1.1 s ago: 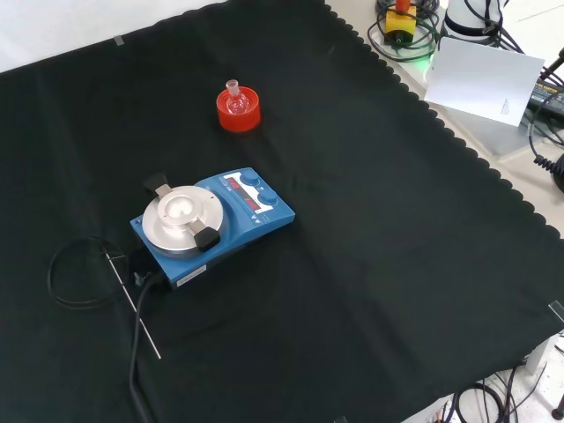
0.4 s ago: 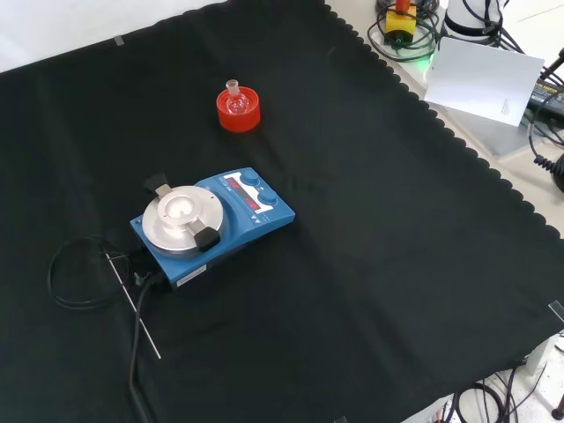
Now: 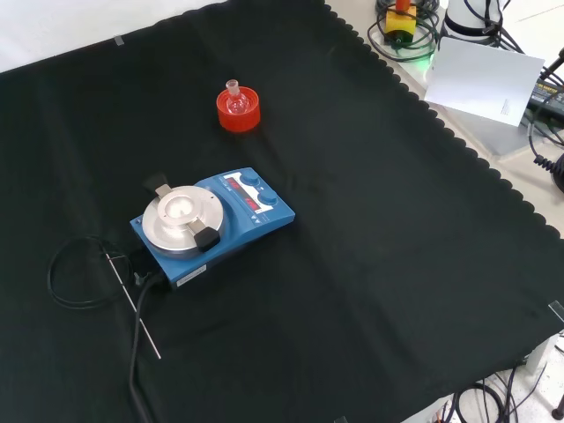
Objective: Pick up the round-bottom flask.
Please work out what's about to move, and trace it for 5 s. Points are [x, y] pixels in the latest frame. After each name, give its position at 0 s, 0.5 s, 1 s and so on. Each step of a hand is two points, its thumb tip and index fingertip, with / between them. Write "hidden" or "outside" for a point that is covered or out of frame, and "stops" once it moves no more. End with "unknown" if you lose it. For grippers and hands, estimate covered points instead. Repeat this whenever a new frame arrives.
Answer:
five-fingered robot hand: outside outside outside [270, 29]/[217, 14] [259, 59]/[207, 43] [247, 73]/[199, 62] [244, 83]/[203, 76] [244, 89]/[208, 83] stops

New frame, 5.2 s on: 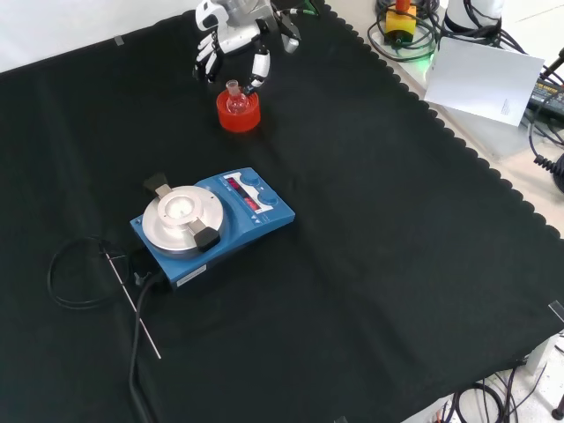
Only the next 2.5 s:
glass round-bottom flask: [236, 100] [236, 100] [235, 100] [234, 92] [233, 83] [232, 76]
five-fingered robot hand: [243, 93]/[210, 87] [243, 93]/[212, 88] [240, 93]/[217, 87] [239, 85]/[217, 80] [239, 75]/[216, 70] [240, 68]/[216, 63]

